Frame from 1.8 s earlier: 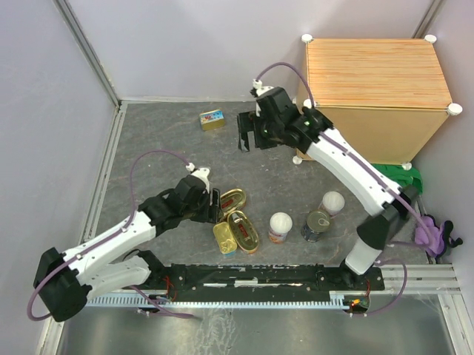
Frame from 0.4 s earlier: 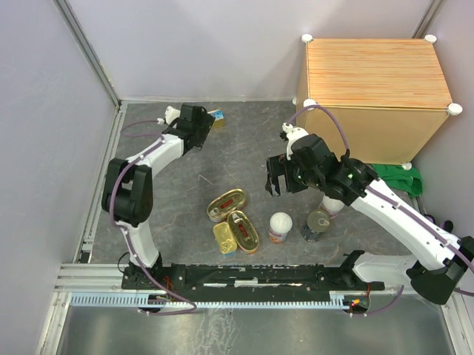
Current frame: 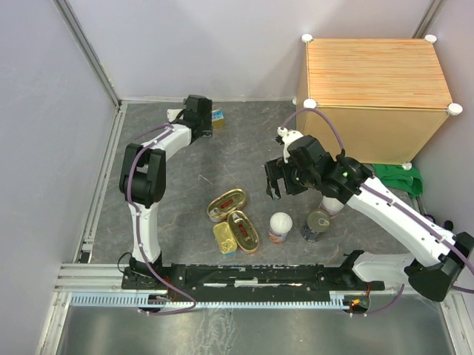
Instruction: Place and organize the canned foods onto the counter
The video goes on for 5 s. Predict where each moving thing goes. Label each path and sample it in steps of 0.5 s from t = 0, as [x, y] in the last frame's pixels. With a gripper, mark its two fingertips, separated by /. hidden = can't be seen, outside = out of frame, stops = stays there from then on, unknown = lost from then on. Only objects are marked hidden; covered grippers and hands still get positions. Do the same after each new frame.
rectangular can with blue label and gold lid: [212, 120] [212, 120] [212, 120] [212, 120] [212, 120] [212, 119] [216, 114] [217, 113] [216, 123] [217, 136] [222, 138]
robot's left gripper: [210, 125]/[209, 105] [208, 116]/[207, 96] [210, 120]/[208, 100] [212, 129]/[211, 109] [211, 126]/[210, 106] [207, 131]/[204, 112] [209, 124]/[206, 109] [211, 117]/[209, 106] [207, 128]/[207, 117] [208, 141]/[209, 130] [213, 142]/[215, 133]
robot's right gripper: [268, 191]/[292, 182] [266, 192]/[289, 181] [263, 187]/[286, 177] [260, 185]/[282, 175] [259, 182]/[281, 173] [256, 177]/[278, 170] [249, 167]/[271, 161] [250, 164]/[272, 159] [253, 170]/[275, 165] [259, 176]/[281, 170] [255, 172]/[276, 166]

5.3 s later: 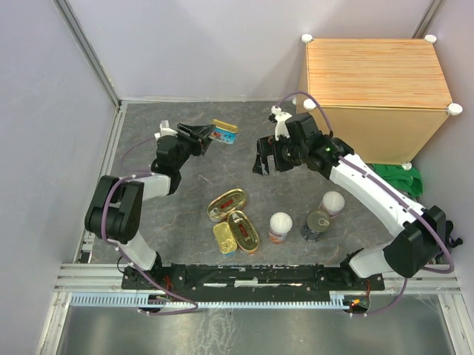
rectangular can with blue label and gold lid: [224, 132] [220, 117] stops
robot's left gripper: [213, 134]/[214, 126] [207, 118]/[208, 110] [204, 116]/[205, 108] [202, 116]/[203, 109] [204, 117]/[205, 111] [203, 119]/[204, 113] [203, 118]/[203, 112] stops
robot's right gripper: [254, 170]/[275, 163] [261, 122]/[287, 115] [280, 110]/[309, 107] [287, 114]/[315, 114] [293, 109]/[321, 112] [301, 108]/[316, 110] [302, 110]/[312, 111] [274, 117]/[277, 117] [274, 108]/[298, 106] [304, 98]/[329, 98] [294, 108]/[318, 106]

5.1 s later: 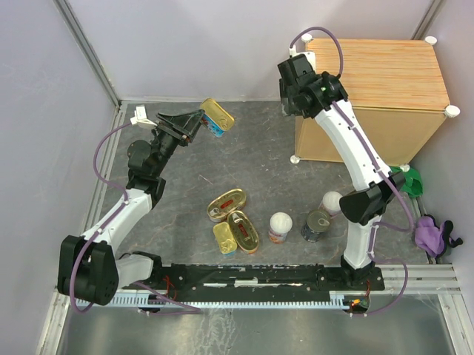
rectangular can with blue label and gold lid: [217, 117] [218, 117] [218, 117] [219, 116] [220, 114] [220, 113] [220, 112] [214, 107] [198, 102] [189, 100] [205, 85]
wooden box counter: [372, 101] [372, 101] [372, 101] [372, 101] [372, 101] [371, 101] [359, 104] [337, 111] [316, 117] [310, 119] [310, 119]
green cloth: [397, 177] [397, 177] [397, 177] [397, 177] [397, 177] [397, 177] [395, 177] [385, 181] [369, 187] [363, 189] [363, 189]
robot's left gripper: [202, 115]/[202, 110] [203, 115]/[203, 110] [204, 116]/[204, 110] [204, 113]/[204, 108] [205, 112]/[205, 106] [205, 111]/[206, 105] [205, 110]/[205, 105] [200, 106]/[201, 101] [182, 101]/[182, 95] [172, 103]/[172, 96] [177, 77]/[177, 70]
robot's right gripper: [294, 110]/[316, 107] [296, 111]/[314, 108] [294, 110]/[314, 107] [297, 104]/[318, 101] [296, 101]/[312, 99] [299, 101]/[310, 100] [284, 110]/[295, 107] [261, 119]/[271, 116] [227, 122]/[233, 121] [204, 133]/[220, 127] [242, 109]/[270, 104]

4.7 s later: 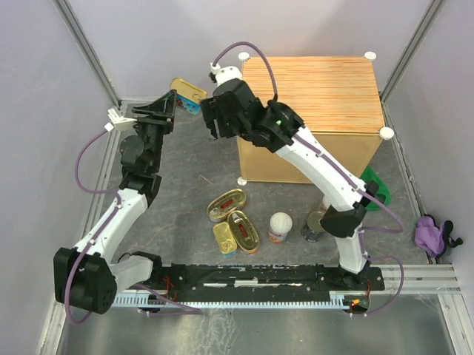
rectangular can with blue label and gold lid: [187, 96] [220, 74] [253, 52] [261, 55] [259, 55] [242, 64] [236, 64] [235, 61] [235, 59] [238, 65] [238, 66]
wooden box counter: [310, 119] [310, 119] [310, 119] [310, 119] [310, 119] [295, 119] [285, 121] stops
green cloth: [363, 189] [363, 189] [363, 189] [363, 189] [363, 189] [352, 186] [343, 187] stops
robot's left gripper: [173, 97]/[173, 90] [191, 56]/[192, 48] [235, 49]/[237, 41] [245, 52]/[247, 44] [243, 56]/[245, 47] [232, 67]/[233, 58] [218, 66]/[218, 57] [221, 64]/[221, 54] [220, 60]/[220, 50] [224, 70]/[223, 60] [225, 70]/[223, 59]
robot's right gripper: [210, 127]/[234, 119] [302, 93]/[331, 95] [366, 93]/[393, 105] [374, 98]/[398, 111] [362, 98]/[382, 109] [343, 97]/[363, 106] [330, 97]/[355, 104] [330, 88]/[360, 96] [295, 72]/[317, 87] [266, 63]/[278, 83] [250, 65]/[260, 85]

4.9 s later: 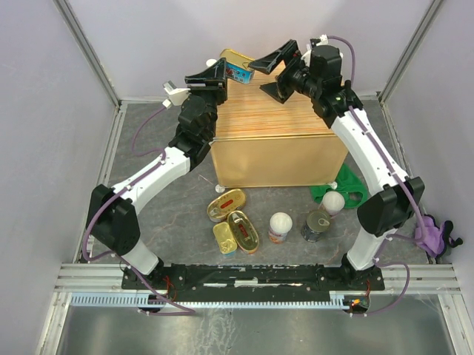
rectangular can with blue label and gold lid: [238, 66] [238, 66] [238, 67] [234, 71] [230, 74] [231, 72] [230, 73] [231, 76] [234, 76] [241, 76] [246, 77]
robot's left gripper: [225, 69]/[223, 59] [226, 70]/[224, 60] [227, 70]/[225, 60] [222, 77]/[220, 67] [216, 83]/[214, 72] [205, 86]/[202, 72] [199, 85]/[197, 71] [201, 86]/[199, 72] [200, 85]/[199, 71] [201, 77]/[200, 64] [206, 79]/[206, 66]
robot's right gripper: [251, 65]/[262, 85] [242, 63]/[251, 83] [240, 62]/[245, 77] [238, 66]/[242, 81] [234, 66]/[238, 80] [236, 61]/[239, 74] [235, 62]/[239, 74] [232, 61]/[241, 79] [233, 59]/[244, 77] [242, 56]/[255, 73] [248, 59]/[264, 73]

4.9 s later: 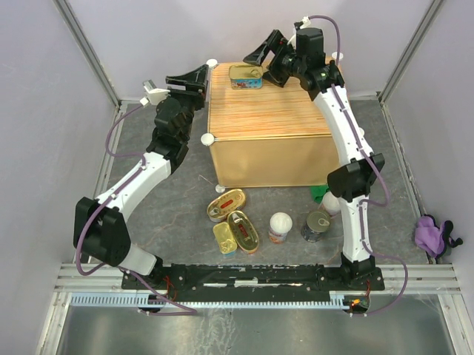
rectangular can with blue label and gold lid: [246, 77] [246, 77] [246, 77] [245, 77] [242, 77] [237, 77] [236, 77] [236, 77] [235, 76] [235, 74] [235, 71]
robot's left gripper: [206, 79]/[206, 66] [206, 79]/[208, 68] [208, 75]/[213, 67] [209, 76]/[215, 70] [209, 78]/[215, 72] [210, 78]/[216, 73] [209, 74]/[215, 71] [216, 73]/[218, 73] [220, 76]/[220, 76] [225, 76]/[225, 76] [229, 74]/[229, 74]
robot's right gripper: [247, 60]/[262, 74] [258, 59]/[276, 72] [268, 71]/[278, 75] [267, 77]/[273, 79] [258, 76]/[264, 79] [254, 71]/[260, 74] [257, 75]/[263, 78] [259, 77]/[262, 78] [248, 83]/[249, 83] stops

